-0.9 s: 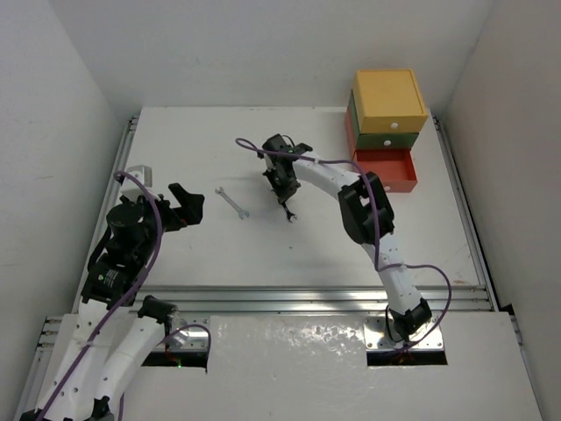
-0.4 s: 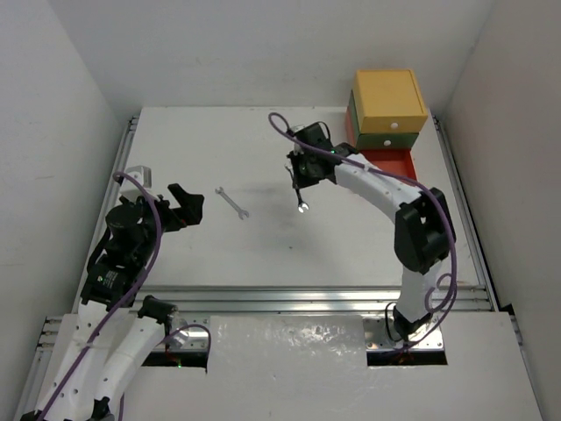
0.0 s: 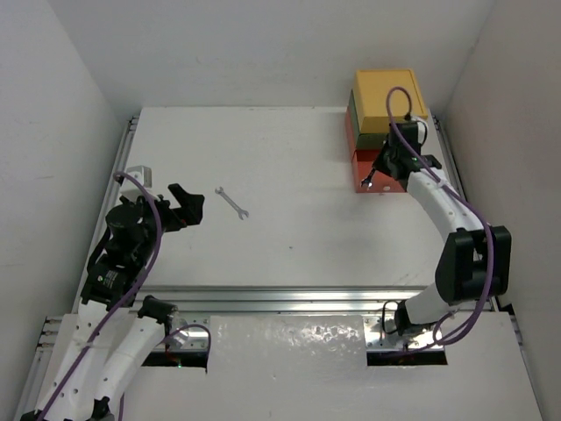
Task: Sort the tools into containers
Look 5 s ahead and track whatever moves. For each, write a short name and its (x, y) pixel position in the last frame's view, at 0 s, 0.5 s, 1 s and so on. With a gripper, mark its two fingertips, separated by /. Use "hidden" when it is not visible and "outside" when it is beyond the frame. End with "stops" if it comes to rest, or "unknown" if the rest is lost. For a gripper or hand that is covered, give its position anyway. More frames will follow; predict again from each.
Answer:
silver wrench: (231, 203) (231, 203) (231, 203) (231, 203) (231, 203) (257, 223) (277, 227) (309, 213) (381, 173) (377, 171) (375, 169)
robot's left gripper: (173, 201)/(203, 196) (175, 203)/(205, 196) (197, 217)/(219, 198) (218, 204)/(235, 189) (228, 201)/(229, 200) (255, 226)/(256, 226) (275, 219)/(276, 218) (260, 207)/(286, 195) (190, 198)/(221, 187) (184, 216)/(218, 211) (184, 216)/(218, 211)
robot's right gripper: (376, 163)/(376, 163) (392, 145)/(401, 157) (332, 144)/(359, 153) (325, 217)/(352, 219) (319, 220)/(344, 220) (285, 235)/(302, 231) (274, 232)/(284, 231) (289, 225)/(289, 225) (379, 169)/(379, 169) (378, 155)/(386, 174) (390, 203)/(390, 203)

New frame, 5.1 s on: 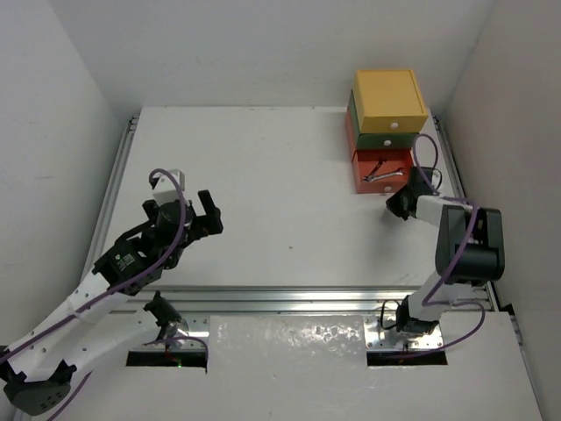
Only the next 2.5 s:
silver wrench: (384, 175) (383, 172) (382, 161) hidden hidden hidden
silver wrench: (375, 169) (374, 166) (373, 158) hidden hidden hidden
red drawer: (384, 170) (384, 167) (381, 156) (379, 150) stops
robot's left gripper: (184, 216)/(218, 211) (188, 216)/(221, 212) (188, 216)/(222, 213) (192, 216)/(225, 214) (162, 211)/(194, 199) (137, 210)/(170, 193)
robot's right gripper: (389, 206)/(389, 206) (386, 187)/(386, 187) (383, 168)/(383, 168) (377, 160)/(377, 160) (369, 176)/(376, 191) (374, 190)/(405, 193)

